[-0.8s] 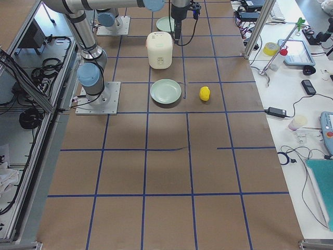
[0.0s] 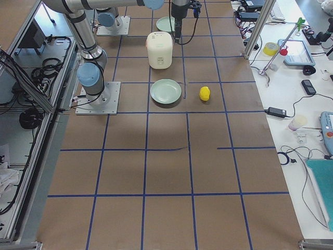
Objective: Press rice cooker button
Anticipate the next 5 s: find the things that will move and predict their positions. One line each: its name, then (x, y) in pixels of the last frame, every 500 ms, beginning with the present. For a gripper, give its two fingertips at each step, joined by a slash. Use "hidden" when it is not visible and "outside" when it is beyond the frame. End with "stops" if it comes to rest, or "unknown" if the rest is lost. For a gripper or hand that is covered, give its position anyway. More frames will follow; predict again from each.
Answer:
robot gripper: (176, 42)/(177, 42) (176, 42)/(177, 42) (176, 41)/(177, 41) (176, 41)/(177, 41) (176, 41)/(177, 41) (170, 36)/(171, 36) (165, 31)/(166, 31) (162, 36)/(163, 36) (159, 41)/(160, 41) (160, 43)/(161, 43) (160, 45)/(161, 45)

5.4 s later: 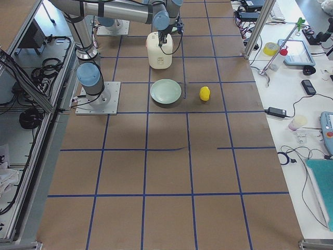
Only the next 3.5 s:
white rice cooker lid: (159, 40) (159, 36) (158, 32) (158, 28) (158, 24) stops
robot gripper: (160, 46)/(161, 46) (161, 40)/(162, 40) (163, 34)/(164, 34) (167, 31)/(168, 31) (172, 33)/(173, 33) (177, 35)/(178, 35) (179, 38)/(180, 38) (181, 41)/(182, 41)

